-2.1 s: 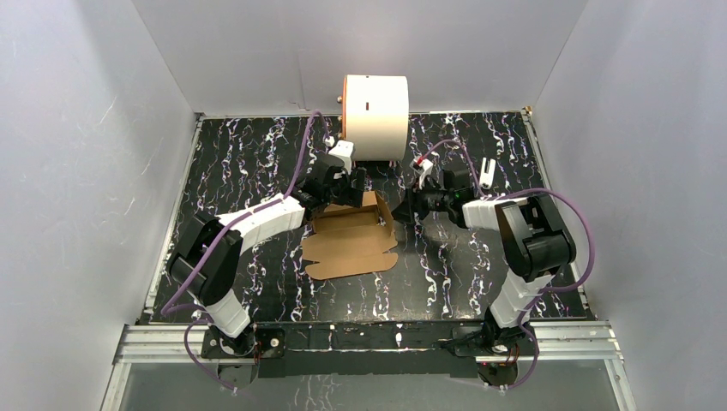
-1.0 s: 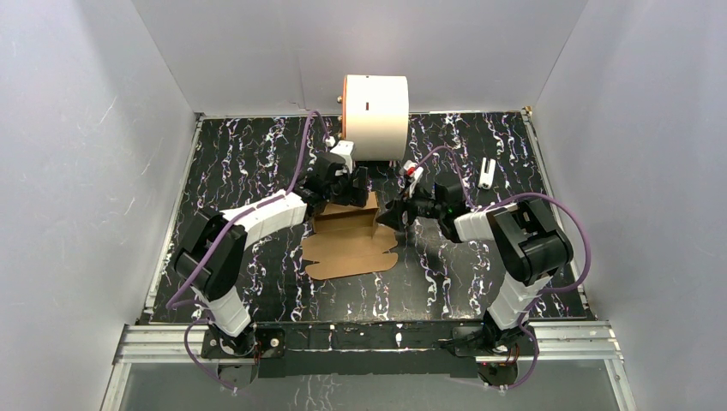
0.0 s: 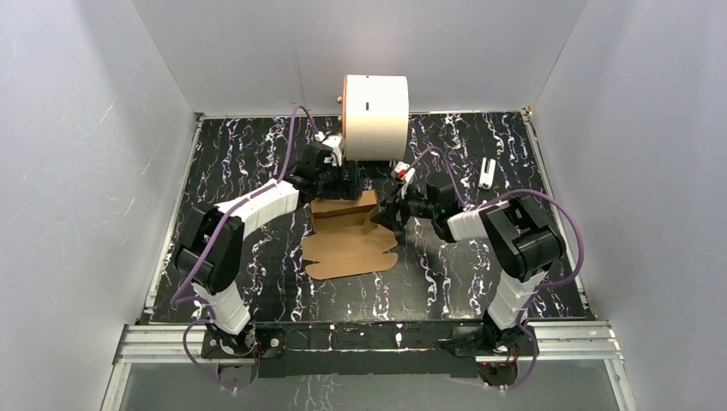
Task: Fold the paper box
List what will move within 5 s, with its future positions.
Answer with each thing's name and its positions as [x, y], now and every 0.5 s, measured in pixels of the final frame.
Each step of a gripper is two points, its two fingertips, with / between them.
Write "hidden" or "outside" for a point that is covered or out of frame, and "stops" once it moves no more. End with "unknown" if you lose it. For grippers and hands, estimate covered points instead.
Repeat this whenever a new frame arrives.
brown cardboard box: [349, 235] [351, 235] [358, 238] [367, 242] [371, 245] [374, 248] [385, 248] stops
robot's left gripper: [336, 192]/[361, 193] [341, 193]/[365, 195] [345, 196]/[367, 197] [351, 200]/[372, 199] [355, 212]/[373, 211] [358, 215]/[374, 214] [354, 219]/[374, 218] [334, 211]/[362, 211] [338, 220]/[367, 220] [349, 224]/[375, 222] [352, 225]/[368, 222]
robot's right gripper: [371, 217]/[381, 203] [371, 212]/[380, 200] [371, 208]/[378, 200] [371, 204]/[375, 200] [370, 207]/[372, 206] [373, 207]/[375, 206] [371, 208]/[379, 204] [374, 208]/[394, 196] [404, 212]/[432, 207] [415, 216]/[443, 214] [413, 220]/[440, 219]

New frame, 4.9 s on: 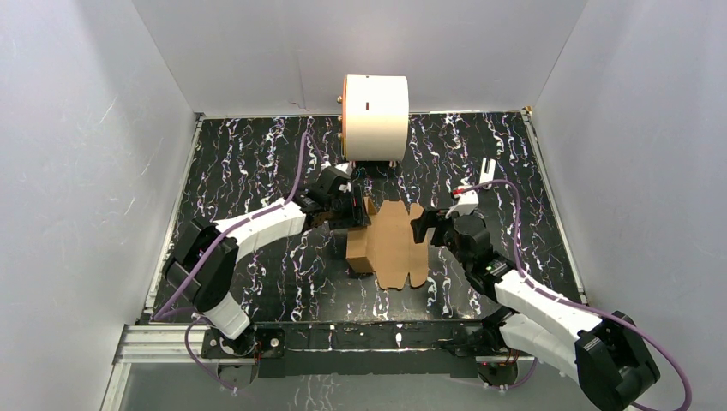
brown cardboard box: [386, 244] [383, 244] [382, 243] [379, 233] [375, 221] [370, 207] [370, 219] [370, 225] stops
robot's left gripper: [353, 225]/[369, 223] [346, 230]/[360, 226] [344, 234]/[357, 228] [342, 234]/[357, 227] [314, 216]/[339, 211] [295, 206]/[325, 207] [294, 204]/[325, 208] [296, 199]/[327, 208] [294, 201]/[323, 210] [308, 205]/[331, 214] [320, 203]/[336, 211]
robot's right gripper: [413, 220]/[441, 219] [410, 216]/[438, 217] [406, 232]/[428, 234] [407, 227]/[408, 227] [397, 202]/[397, 202] [379, 181]/[379, 181] [369, 194]/[369, 194] [371, 199]/[374, 180] [400, 204]/[416, 181] [407, 215]/[425, 198] [407, 211]/[416, 201]

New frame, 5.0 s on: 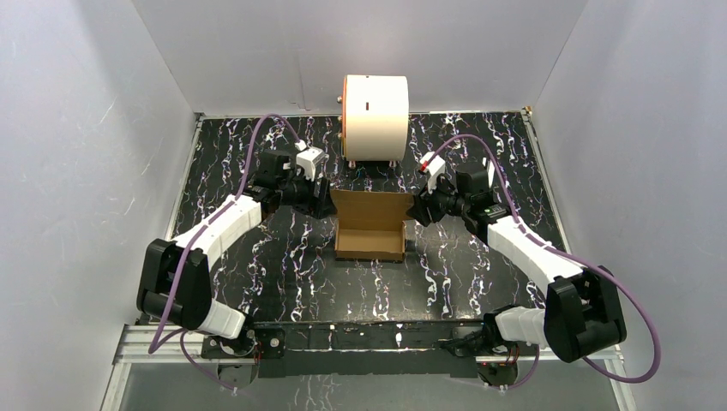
brown cardboard box: [370, 227] [370, 228] [370, 224] [368, 218] [365, 215] [363, 213] [364, 214] [366, 211] [361, 203] stops
robot's left gripper: [319, 203]/[336, 211] [328, 208]/[335, 211] [335, 209]/[337, 210] [336, 206]/[338, 207] [328, 202]/[329, 202] [327, 203]/[328, 204] [328, 208]/[329, 208] [330, 216]/[332, 216] [323, 208]/[325, 209] [320, 207]/[323, 208] [297, 191]/[320, 198]
robot's right gripper: [407, 211]/[417, 200] [407, 211]/[411, 207] [407, 209]/[408, 209] [402, 209]/[404, 208] [403, 209]/[413, 202] [401, 211]/[402, 211] [392, 213]/[392, 213] [393, 227]/[397, 225] [389, 207]/[408, 193] [399, 191]/[419, 172] [396, 186]/[412, 163]

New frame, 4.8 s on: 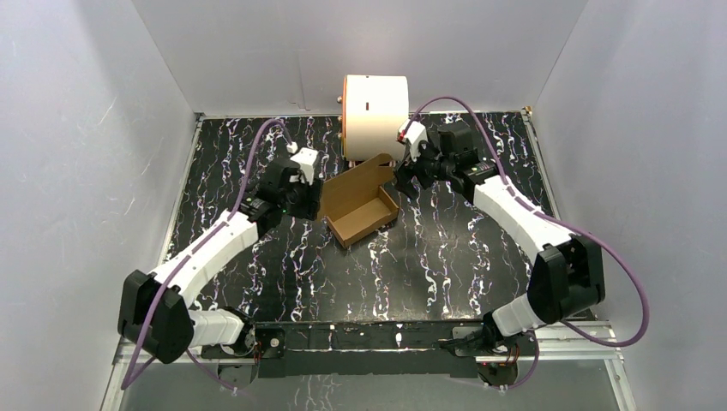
brown cardboard box: [359, 202] [359, 202] [359, 202] [362, 211] [364, 222] [365, 225] [366, 226] stops
robot's left gripper: [302, 201]/[318, 206] [306, 182]/[328, 193] [338, 174]/[350, 184] [350, 181]/[352, 183] [354, 189]/[355, 192] [338, 184]/[348, 201] [314, 201]/[331, 216] [311, 202]/[331, 215] [312, 211]/[331, 225] [317, 220]/[331, 230] [326, 225]/[328, 227]
robot's right gripper: [395, 186]/[412, 163] [394, 173]/[407, 149] [392, 176]/[404, 152] [397, 182]/[408, 156] [396, 179]/[408, 153] [390, 177]/[401, 151] [386, 181]/[396, 155] [391, 182]/[402, 154] [398, 197]/[409, 167] [392, 210]/[401, 184] [387, 215]/[394, 188]

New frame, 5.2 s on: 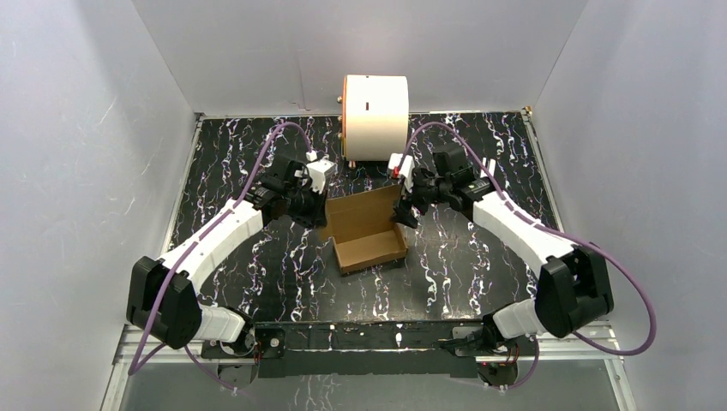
robot's left gripper: [324, 222]/[326, 223] [312, 194]/[325, 202] [278, 187]/[310, 194] [236, 197]/[271, 189] [218, 196]/[255, 185] [262, 194]/[295, 198] [284, 197]/[311, 207] [296, 200]/[319, 212] [312, 209]/[324, 217] [321, 219]/[323, 221] [320, 215]/[321, 215]
robot's right gripper: [389, 218]/[397, 190] [400, 220]/[409, 189] [434, 221]/[451, 196] [438, 232]/[457, 211] [428, 231]/[449, 232] [430, 190]/[450, 174] [401, 203]/[409, 178] [394, 210]/[398, 193] [397, 211]/[398, 206] [396, 213]/[396, 213] [391, 210]/[391, 210]

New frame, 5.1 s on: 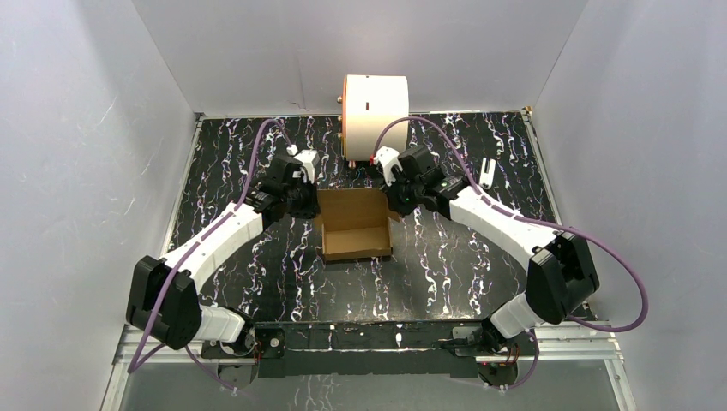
brown cardboard box: [356, 225] [354, 215] [354, 215] [356, 220] [358, 234] [359, 239] [360, 242] [360, 245] stops
robot's left gripper: [319, 210]/[321, 210] [320, 193]/[321, 192] [323, 198]/[324, 197] [323, 213]/[326, 212] [317, 222]/[328, 221] [303, 228]/[326, 226] [304, 202]/[324, 201] [318, 232]/[328, 231] [316, 253]/[329, 251] [319, 257]/[333, 253] [327, 248]/[334, 246]
robot's right gripper: [390, 207]/[390, 207] [385, 194]/[385, 194] [385, 194]/[385, 194] [387, 207]/[388, 207] [379, 215]/[401, 212] [375, 218]/[404, 208] [370, 202]/[397, 191] [376, 227]/[402, 216] [385, 248]/[409, 239] [382, 248]/[400, 242] [379, 244]/[396, 239]

